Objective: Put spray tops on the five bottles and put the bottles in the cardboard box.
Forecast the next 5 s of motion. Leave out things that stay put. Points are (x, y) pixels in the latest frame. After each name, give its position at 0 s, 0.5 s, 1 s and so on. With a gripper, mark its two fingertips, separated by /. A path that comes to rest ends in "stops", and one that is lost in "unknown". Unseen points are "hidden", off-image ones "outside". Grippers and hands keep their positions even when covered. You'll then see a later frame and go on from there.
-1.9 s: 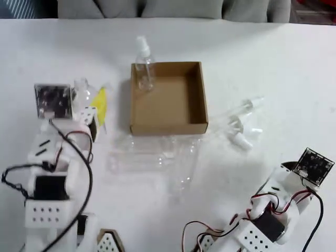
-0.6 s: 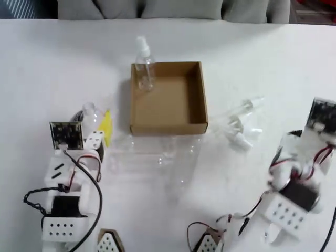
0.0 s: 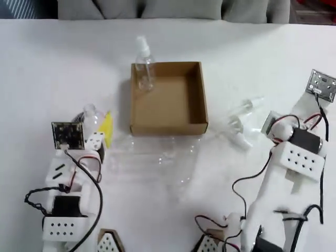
clear plastic bottle: (93, 125) (94, 126) (94, 126) (94, 126) (94, 126) (95, 124) (108, 123) (133, 126) (143, 144) (146, 148) (146, 149)
white spray top: (249, 106) (249, 106) (249, 106) (249, 106) (249, 106) (266, 85) (293, 70) (293, 73) (239, 71) (223, 67) (218, 62)
left gripper: (85, 112)/(110, 111) (86, 113)/(110, 113) (86, 113)/(110, 113) (86, 113)/(110, 113) (86, 113)/(110, 113) (86, 110)/(111, 110) (101, 102)/(129, 106) (127, 106)/(156, 115) (139, 127)/(163, 139) (142, 132)/(165, 145) (143, 134)/(164, 148)
right gripper: (275, 123)/(284, 127) (258, 109)/(268, 116) (251, 100)/(260, 109) (250, 99)/(257, 108) (253, 99)/(257, 106) (271, 77)/(276, 83) (297, 61)/(303, 67) (297, 61)/(304, 67) (237, 53)/(248, 55) (219, 50)/(233, 51) (212, 47)/(227, 48)

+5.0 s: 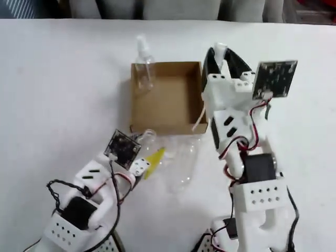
white spray top: (218, 62) (186, 71) (174, 69) (162, 70) (158, 68) (156, 71) (161, 69) (161, 76) (158, 85) (154, 97) (153, 107)
right gripper: (212, 47)/(227, 48) (178, 58)/(194, 56) (166, 59)/(183, 54) (153, 61)/(170, 55) (148, 59)/(166, 53) (147, 61)/(165, 56) (152, 58)/(169, 53) (153, 65)/(169, 61) (150, 76)/(165, 72) (146, 89)/(161, 85) (145, 101)/(159, 96)

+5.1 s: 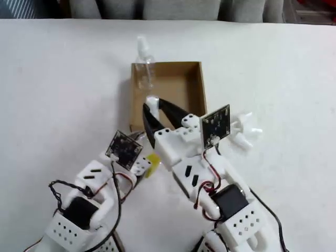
clear plastic bottle: (148, 148) (147, 147) (147, 147) (147, 146) (147, 146) (148, 146) (148, 146) (132, 130) (127, 110) (142, 96) (161, 102)
white spray top: (153, 109) (155, 114) (157, 119) (160, 124) (158, 124) (156, 124) (156, 124) (134, 103) (123, 78) (141, 62) (162, 68)
left gripper: (144, 132)/(165, 147) (144, 132)/(166, 146) (144, 131)/(166, 146) (144, 131)/(166, 145) (144, 131)/(167, 145) (144, 131)/(167, 145) (144, 131)/(167, 145) (125, 112)/(152, 120) (116, 90)/(146, 95) (132, 75)/(161, 82) (152, 80)/(182, 89)
right gripper: (144, 103)/(159, 98) (162, 96)/(174, 92) (180, 88)/(188, 86) (198, 81)/(203, 80) (182, 86)/(187, 86) (166, 91)/(171, 91) (172, 95)/(177, 94) (173, 113)/(178, 113) (153, 133)/(158, 131) (148, 139)/(153, 136) (155, 133)/(161, 128)

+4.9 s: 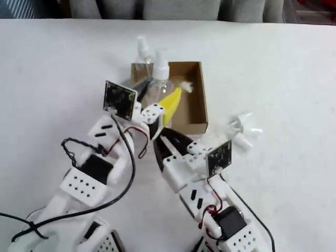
clear plastic bottle: (160, 100) (164, 109) (165, 111) (164, 114) (151, 106) (142, 95) (140, 90) (140, 88) (143, 87) stops
white spray top: (161, 66) (163, 76) (159, 80) (150, 90) (136, 89) (134, 79) (134, 71) (137, 67) (141, 65) stops
left gripper: (151, 78)/(181, 87) (154, 87)/(185, 97) (152, 89)/(184, 99) (146, 94)/(181, 102) (132, 89)/(168, 94) (128, 78)/(161, 84) (127, 73)/(156, 77) (130, 71)/(156, 76) (133, 71)/(158, 76) stops
right gripper: (155, 132)/(162, 128) (153, 136)/(160, 131) (156, 134)/(162, 129) (156, 134)/(163, 130) (161, 132)/(166, 130) (182, 129)/(186, 129) (202, 125)/(206, 124) (206, 125)/(210, 124) (206, 125)/(210, 124) (206, 125)/(210, 124) (208, 125)/(213, 125)

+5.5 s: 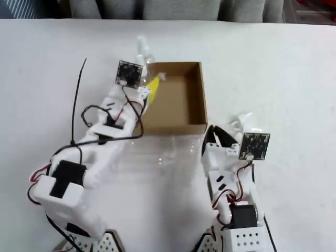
left gripper: (132, 72)/(159, 77) (130, 72)/(162, 82) (128, 72)/(166, 88) (126, 72)/(170, 93) (119, 82)/(166, 101) (110, 97)/(159, 112) (102, 111)/(148, 123) (91, 130)/(132, 134) (85, 141)/(106, 140) (89, 146)/(97, 145) (95, 149)/(101, 151)
right gripper: (211, 125)/(216, 125) (211, 125)/(216, 125) (211, 125)/(216, 125) (211, 125)/(216, 125) (211, 125)/(216, 125) (211, 126)/(216, 126) (214, 127)/(219, 128) (222, 128)/(226, 129) (232, 131)/(236, 133) (237, 134)/(242, 135) (240, 134)/(245, 136)

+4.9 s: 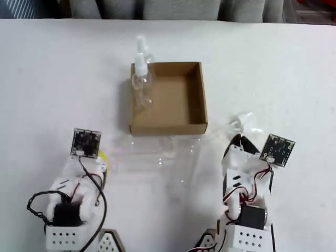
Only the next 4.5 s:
right gripper: (239, 134)/(244, 135) (244, 136)/(248, 138) (247, 138)/(251, 140) (247, 139)/(251, 141) (247, 142)/(251, 144) (242, 144)/(246, 146) (227, 143)/(231, 143) (211, 142)/(216, 141) (198, 147)/(205, 145) (185, 151)/(196, 148)

